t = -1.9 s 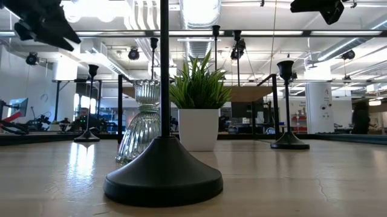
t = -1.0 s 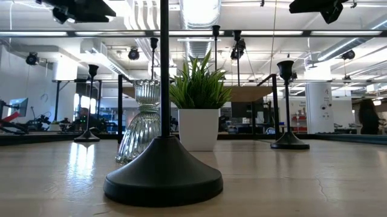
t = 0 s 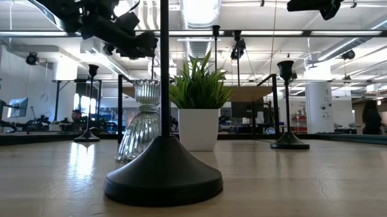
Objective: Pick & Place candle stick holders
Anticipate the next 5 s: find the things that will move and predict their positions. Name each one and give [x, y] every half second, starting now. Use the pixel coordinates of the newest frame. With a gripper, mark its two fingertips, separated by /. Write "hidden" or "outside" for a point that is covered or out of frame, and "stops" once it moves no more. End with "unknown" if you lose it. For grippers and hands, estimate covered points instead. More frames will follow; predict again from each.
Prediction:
short black candlestick holder: [153, 65] [153, 65] [153, 65] [153, 65] [159, 60] [168, 53] [188, 59] [192, 61] stops
robot's left gripper: [144, 55]/[153, 55] [142, 53]/[151, 53] [147, 61]/[155, 59] [155, 61]/[159, 60] [165, 53]/[166, 53] [180, 49]/[180, 49] [196, 57]/[196, 56] stops

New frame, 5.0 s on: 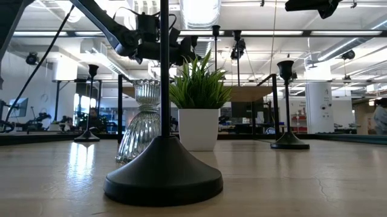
robot's left gripper: [198, 58]/[199, 57] [201, 60]/[202, 60] [201, 61]/[201, 61] [200, 63]/[201, 62] [199, 65]/[201, 63] [198, 67]/[201, 65] [197, 69]/[202, 65] [189, 63]/[193, 59] [166, 56]/[169, 51] [149, 45]/[150, 36] [183, 47]/[185, 42]
robot's right gripper: [286, 7]/[286, 9] [286, 7]/[286, 9] [286, 8]/[286, 9] [286, 8]/[286, 10] [286, 10]/[286, 11] [287, 15]/[287, 16] [287, 15]/[287, 16] [287, 15]/[287, 16] [287, 17]/[287, 18] [287, 16]/[287, 18] [285, 10]/[284, 12]

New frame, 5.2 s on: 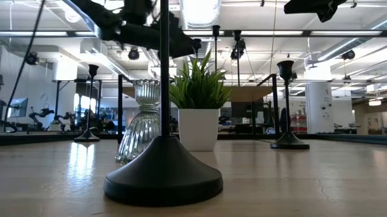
robot's left gripper: [194, 51]/[198, 46] [206, 57]/[212, 54] [209, 60]/[216, 57] [214, 57]/[215, 57] [215, 57]/[215, 57] [215, 57]/[215, 57] [206, 53]/[207, 52] [151, 39]/[153, 39] [106, 58]/[109, 58] [94, 74]/[103, 75] [78, 79]/[91, 82]
robot's right gripper: [285, 10]/[284, 12] [285, 11]/[285, 13] [285, 12]/[285, 13] [285, 12]/[285, 13] [285, 12]/[285, 13] [285, 12]/[285, 13] [286, 14]/[286, 16] [287, 20]/[287, 21] stops

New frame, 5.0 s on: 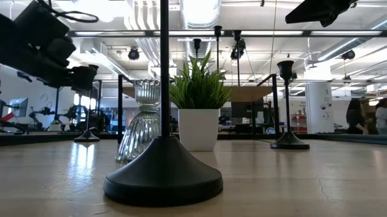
short black candlestick holder: [89, 104] [89, 104] [89, 104] [93, 97] [105, 53] [137, 32] [158, 39] [161, 46] [161, 54] [160, 58] [158, 59]
robot's left gripper: [78, 79]/[91, 82] [82, 80]/[96, 81] [88, 85]/[100, 84] [100, 82]/[101, 82] [104, 33]/[105, 33] [145, 17]/[145, 17] [163, 22]/[163, 22] [163, 39]/[164, 39] [162, 46]/[163, 46] [164, 51]/[164, 51] [161, 50]/[161, 50]

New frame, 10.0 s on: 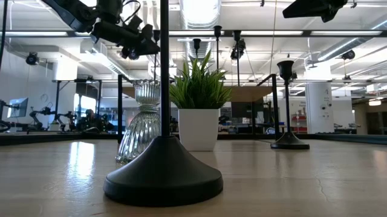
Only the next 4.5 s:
robot's left gripper: [157, 52]/[160, 50] [155, 55]/[161, 51] [133, 44]/[139, 38] outside outside [105, 17]/outside [123, 12]/outside outside outside outside

